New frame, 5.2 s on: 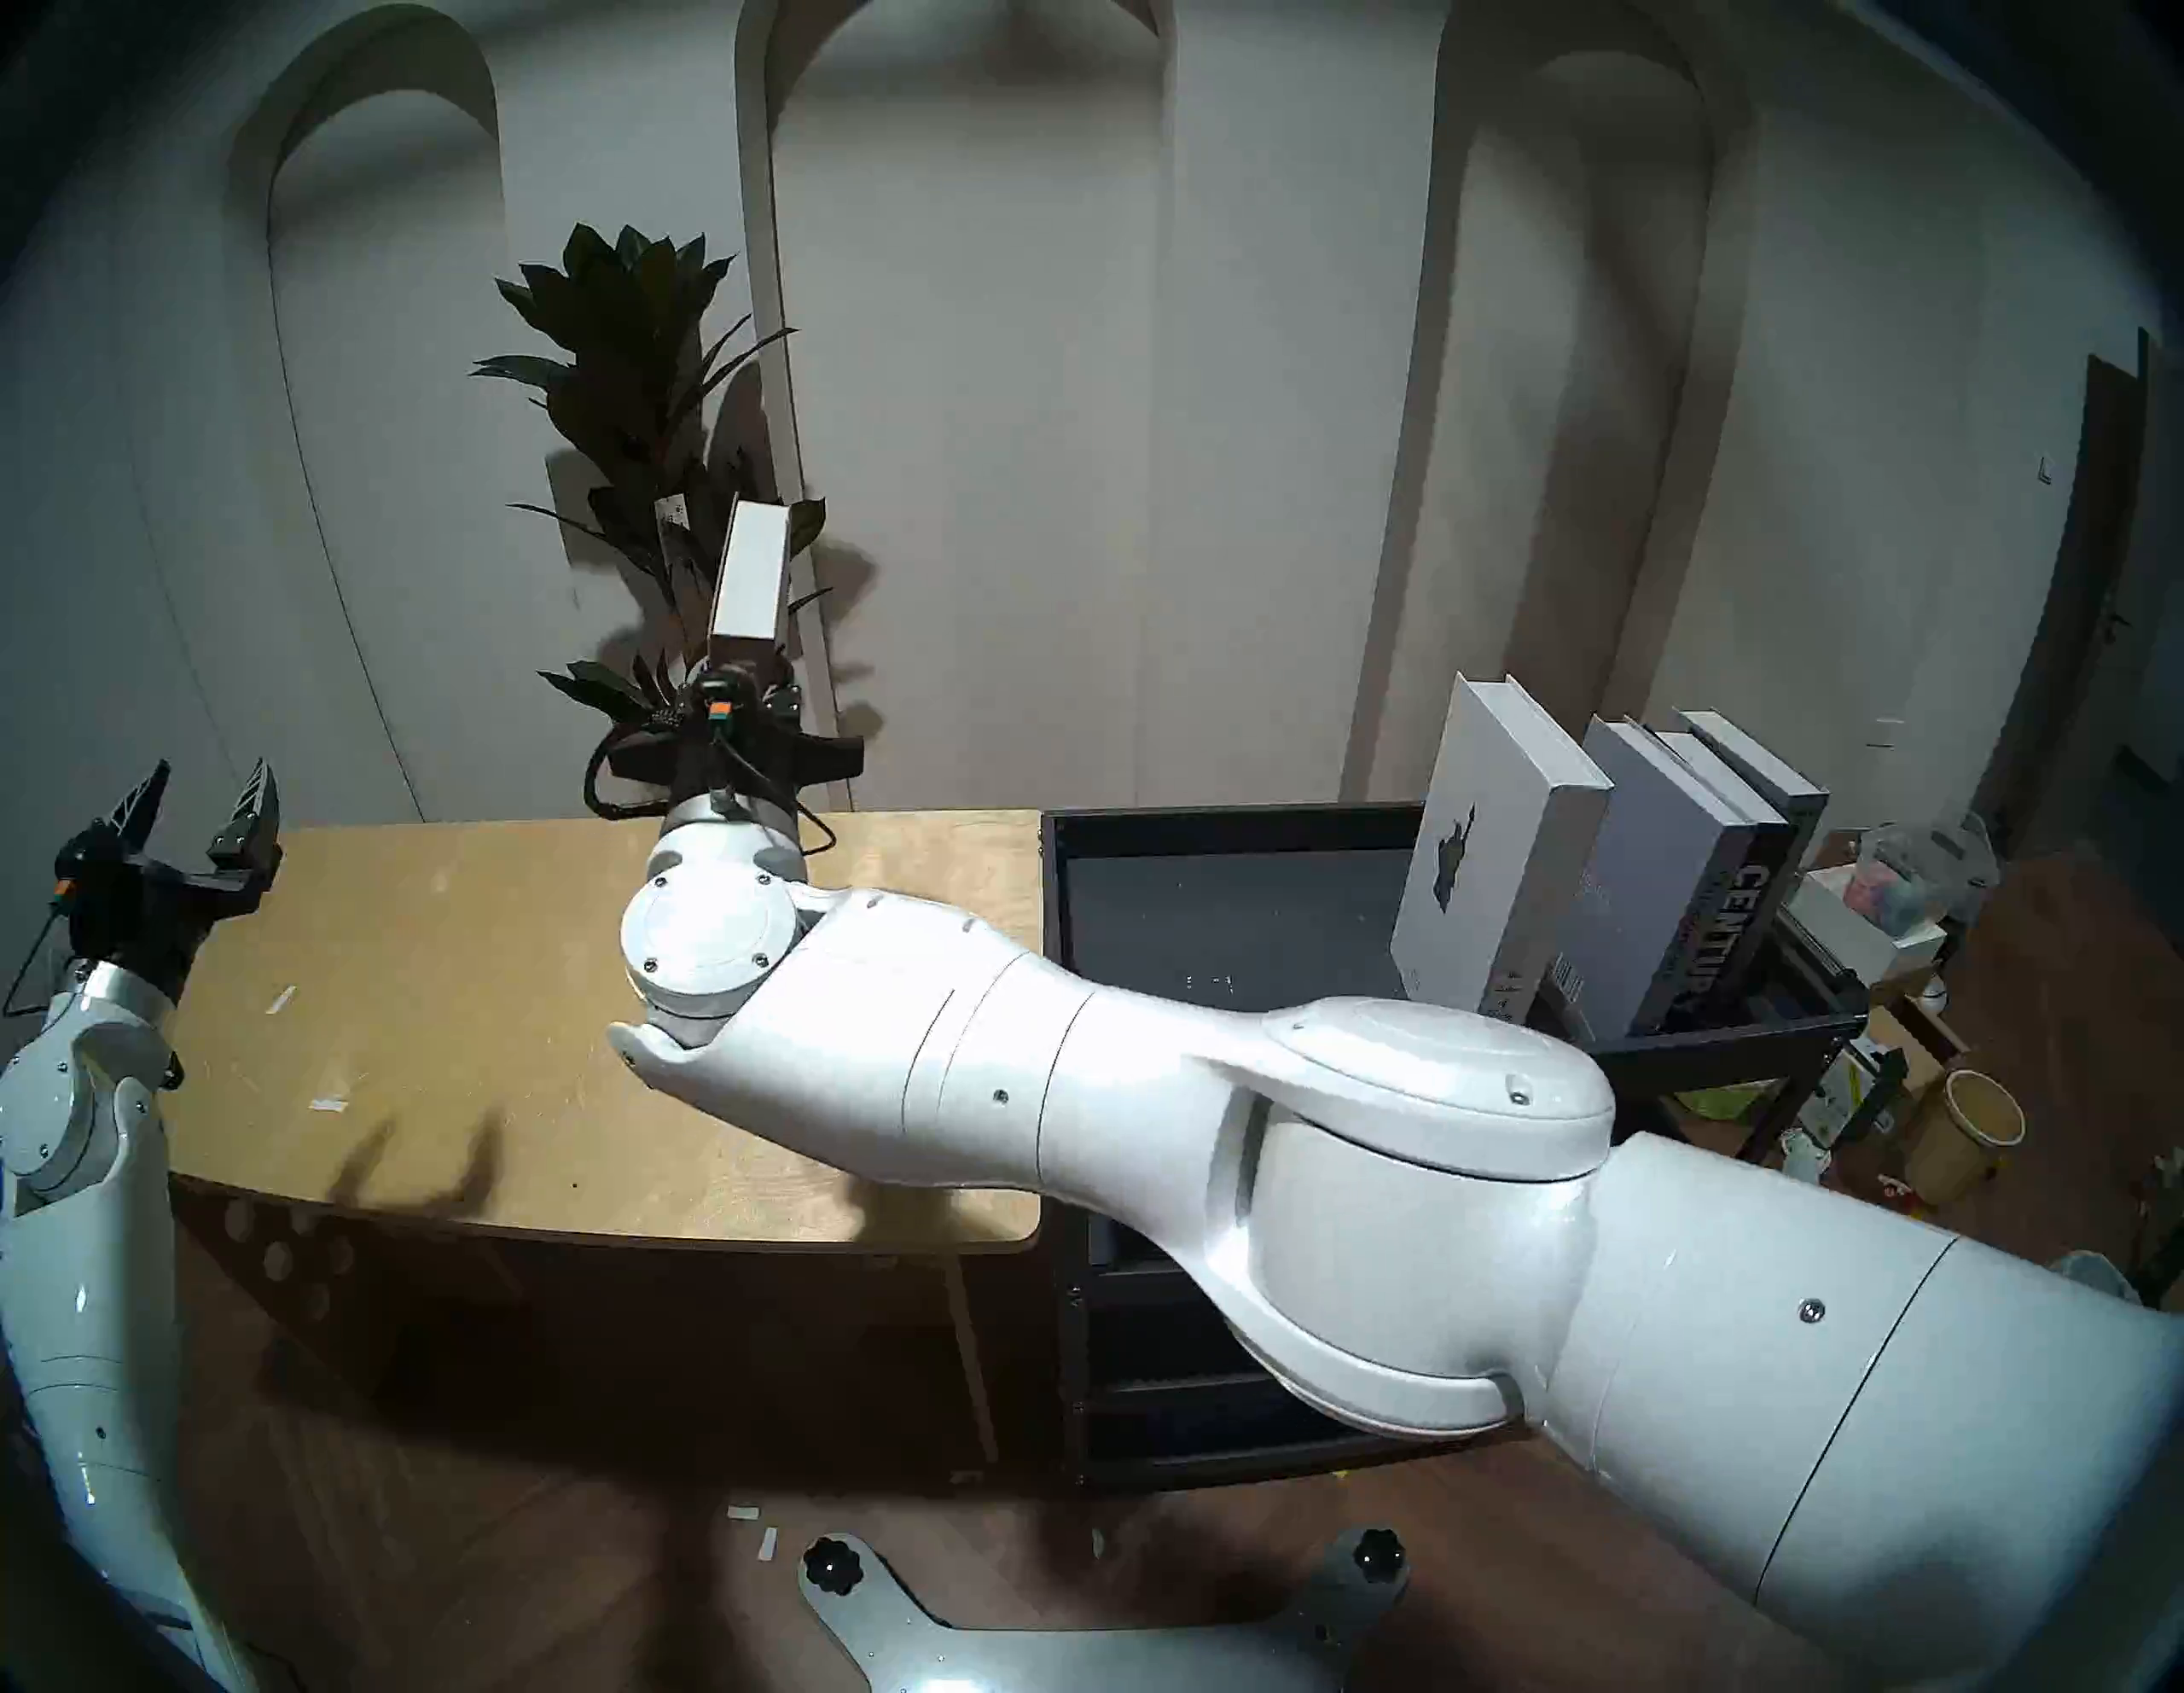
brown book: (744, 676) (880, 573) (966, 532) (935, 621) (966, 635) (1040, 679) (1114, 723) (1193, 781) (1281, 847) (1326, 864) (1336, 867)
robot's right gripper: (745, 663)/(705, 661) (887, 554)/(847, 549) (966, 469)/(927, 463) (935, 535)/(897, 536) (973, 538)/(935, 543) (1018, 583)/(981, 590) (1106, 628)/(1068, 635) (1225, 674)/(1187, 680) (1316, 751)/(1276, 757) (1379, 851)/(1341, 858) (1384, 858)/(1348, 866)

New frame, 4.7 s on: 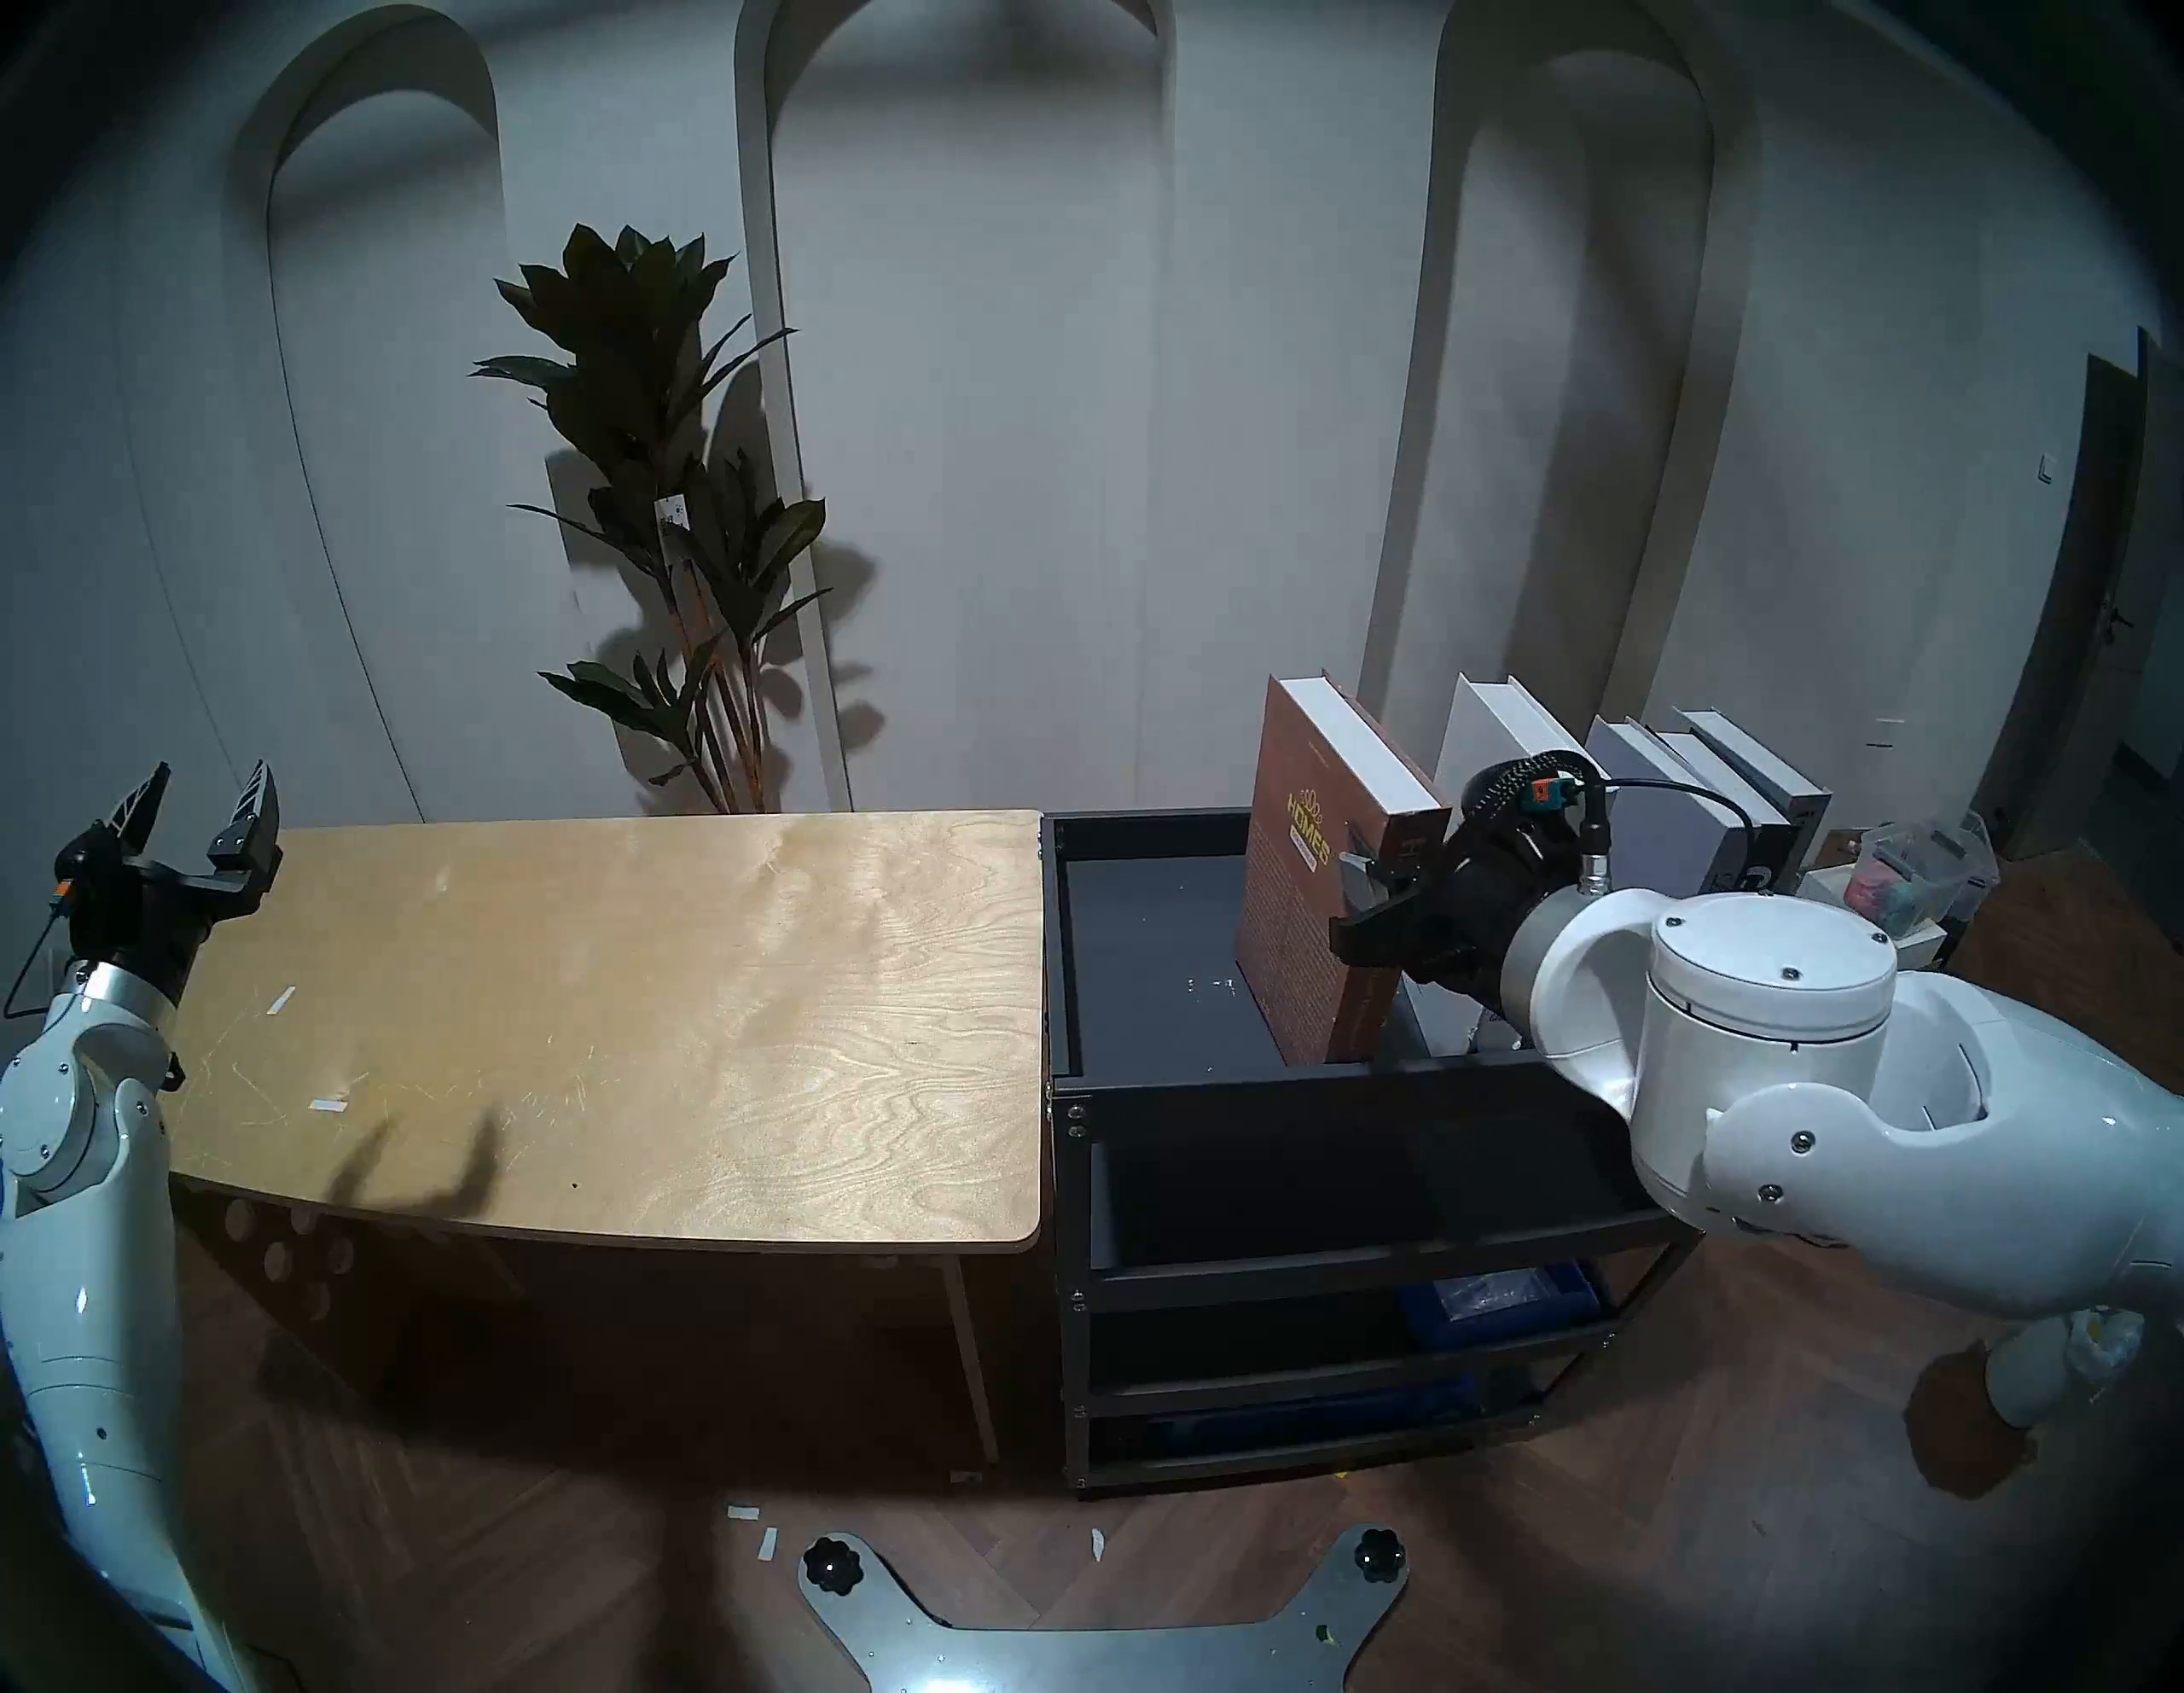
brown book: (1334, 867) (1338, 867) (1300, 833) (1249, 840) (1224, 844) (1199, 849) stops
robot's right gripper: (1377, 857)/(1339, 864) (1394, 855)/(1359, 862) (1360, 791)/(1327, 800) (1297, 783)/(1265, 793) (1255, 797)/(1222, 806) (1239, 791)/(1194, 802) (1259, 777)/(1161, 800) (1258, 765)/(1158, 787) (1319, 685)/(1209, 697) (1426, 537)/(1302, 528) (1564, 558)/(1444, 530)

